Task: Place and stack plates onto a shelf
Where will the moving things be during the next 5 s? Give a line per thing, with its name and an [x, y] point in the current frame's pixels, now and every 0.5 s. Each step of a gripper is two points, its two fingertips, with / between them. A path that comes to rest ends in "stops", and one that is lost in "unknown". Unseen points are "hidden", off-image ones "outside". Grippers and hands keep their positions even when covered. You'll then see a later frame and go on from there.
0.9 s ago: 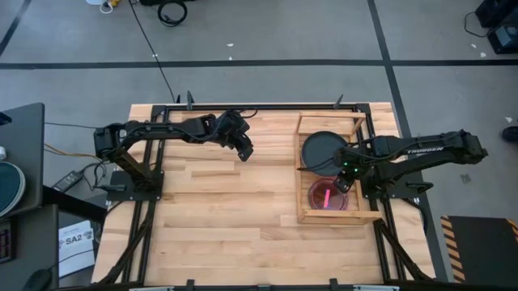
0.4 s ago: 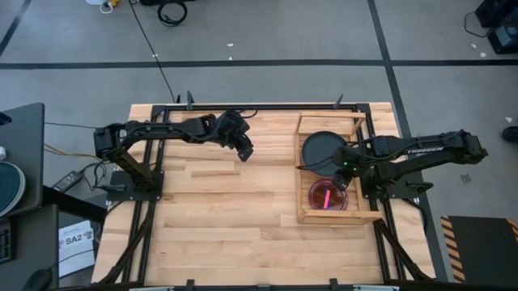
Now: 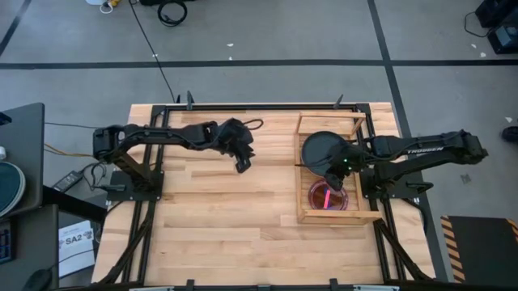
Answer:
robot's left gripper: [253, 151]/[255, 155] [241, 154]/[242, 159] [206, 164]/[207, 169] [196, 166]/[196, 171] [195, 165]/[195, 170] [194, 163]/[194, 168] [198, 159]/[199, 165] [199, 159]/[199, 164] [199, 162]/[200, 167] stops
robot's right gripper: [324, 177]/[326, 173] [327, 171]/[328, 168] [338, 167]/[338, 164] [343, 159]/[343, 156] [350, 154]/[349, 151] [342, 152]/[341, 148] [331, 159]/[330, 155] [325, 163]/[325, 159] [322, 166]/[321, 162] stops

